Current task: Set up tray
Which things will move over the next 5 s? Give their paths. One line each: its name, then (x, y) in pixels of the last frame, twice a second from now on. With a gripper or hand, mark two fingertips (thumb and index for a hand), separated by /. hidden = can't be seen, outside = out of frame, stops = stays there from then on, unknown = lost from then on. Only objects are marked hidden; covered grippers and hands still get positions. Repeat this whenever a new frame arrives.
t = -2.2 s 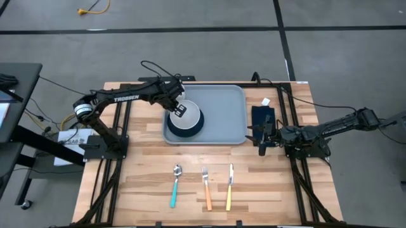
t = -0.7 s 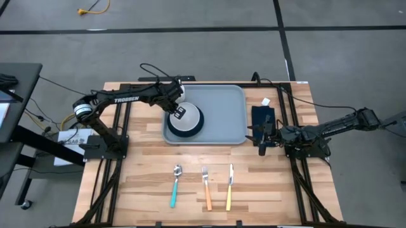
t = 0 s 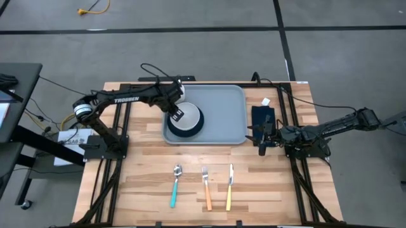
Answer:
dark blue napkin: (264, 126) (264, 126) (264, 126) (264, 126) (264, 126) (264, 126) (264, 126) (262, 127) (254, 126) (246, 126) (234, 138)
robot's left gripper: (173, 109)/(175, 111) (177, 104)/(179, 107) (187, 100)/(189, 104) (178, 122)/(177, 126) (173, 128)/(172, 133) (170, 139)/(169, 143) (158, 137)/(156, 142) stops
robot's right gripper: (245, 136)/(247, 128) (245, 135)/(247, 128) (245, 132)/(247, 124) (249, 130)/(252, 122) (261, 147)/(264, 139) (263, 149)/(265, 141) (264, 148)/(265, 142) (264, 142)/(264, 142) (257, 126)/(257, 126) (251, 114)/(251, 114) (242, 138)/(242, 138)

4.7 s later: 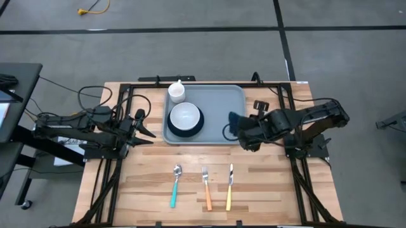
dark blue napkin: (243, 125) (228, 146) (234, 97) (221, 73) (226, 86) (225, 92) (223, 92) (221, 91) (219, 95) (218, 106) (217, 113)
human hand: outside outside outside (246, 225)/(251, 218) (255, 226)/(260, 218) (254, 225)/(259, 217) (244, 225)/(249, 217) (233, 225)/(238, 218) outside outside outside
robot's right gripper: (247, 122)/(247, 122) (236, 136)/(236, 136) (238, 87)/(238, 87) (230, 65)/(230, 65) (238, 79)/(238, 78) (234, 80)/(234, 80) (232, 67)/(232, 67) (226, 95)/(226, 95) (222, 106)/(222, 106) (222, 120)/(222, 120) (220, 128)/(220, 128)

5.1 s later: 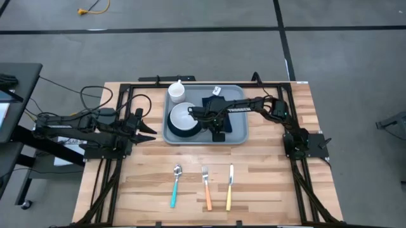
robot's right gripper: (220, 129)/(220, 129) (220, 132)/(220, 127) (218, 137)/(217, 128) (220, 120)/(219, 112) (219, 108)/(220, 102) (220, 114)/(220, 108) (221, 113)/(222, 108) (223, 115)/(224, 110) (223, 116)/(224, 110) (219, 109)/(220, 103) (226, 134)/(227, 127)

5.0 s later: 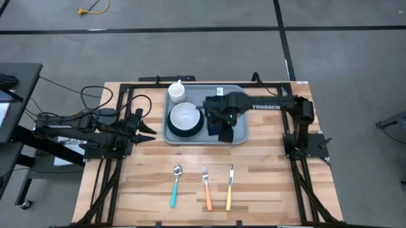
robot's left gripper: (157, 134)/(156, 138) (166, 137)/(165, 141) (171, 136)/(171, 141) (157, 105)/(159, 110) (149, 102)/(151, 107) (153, 118)/(153, 123) (151, 130)/(149, 136) (137, 153)/(133, 158) (116, 147)/(112, 152) stops
robot's right gripper: (226, 134)/(227, 127) (231, 162)/(231, 155) (207, 169)/(210, 163) (204, 164)/(209, 160) (206, 165)/(210, 162) (207, 169)/(211, 167) (204, 175)/(209, 174) (205, 184)/(210, 183) (204, 179)/(209, 178) (202, 182)/(207, 181) (205, 184)/(209, 182)

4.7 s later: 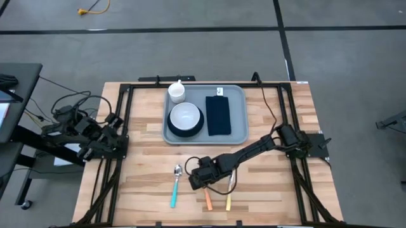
orange-handled fork: (206, 189) (207, 188) (211, 187) (214, 186) (217, 180) (221, 170) (223, 155) (221, 123) (216, 111) stops
robot's right gripper: (202, 183)/(207, 182) (206, 184)/(211, 182) (210, 181)/(213, 180) (214, 178)/(214, 178) (212, 177)/(212, 177) (211, 171)/(211, 171) (220, 149)/(220, 149) (220, 119)/(220, 119) (215, 107)/(215, 107) (216, 109)/(216, 109) (218, 112)/(218, 112)

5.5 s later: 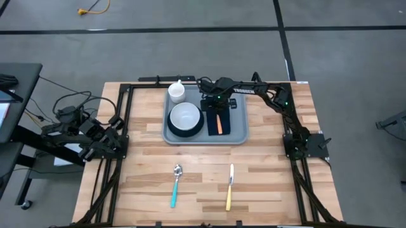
robot's right gripper: (217, 113)/(217, 113) (215, 113)/(218, 113) (212, 110)/(215, 110) (216, 120)/(219, 118) (178, 149)/(180, 147) (180, 158)/(182, 156) (179, 167)/(181, 164) (179, 168)/(181, 166) (178, 169)/(180, 167) (178, 169)/(180, 167) (179, 172)/(180, 170)

